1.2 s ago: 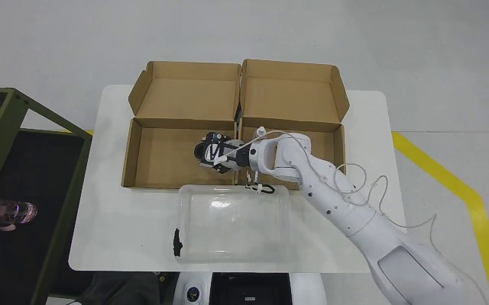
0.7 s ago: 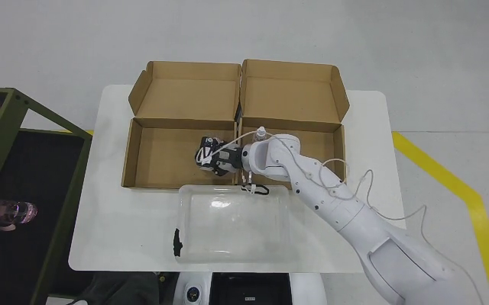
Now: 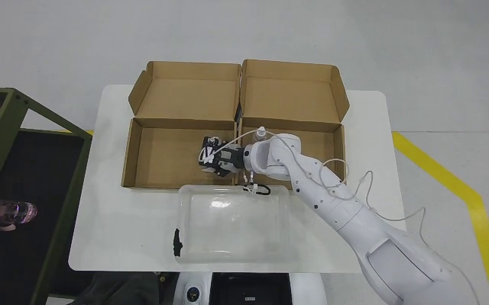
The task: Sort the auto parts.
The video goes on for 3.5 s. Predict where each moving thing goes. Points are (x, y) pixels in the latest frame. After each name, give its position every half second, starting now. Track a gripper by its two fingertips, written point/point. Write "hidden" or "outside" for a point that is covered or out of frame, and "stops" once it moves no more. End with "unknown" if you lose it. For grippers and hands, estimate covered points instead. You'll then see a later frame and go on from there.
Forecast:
robot's right gripper: (203, 172)/(209, 146) (192, 171)/(197, 136) (204, 176)/(215, 126) (250, 182)/(270, 130) (284, 189)/(316, 143) (318, 194)/(357, 157) (326, 195)/(369, 161) (326, 195)/(369, 161)

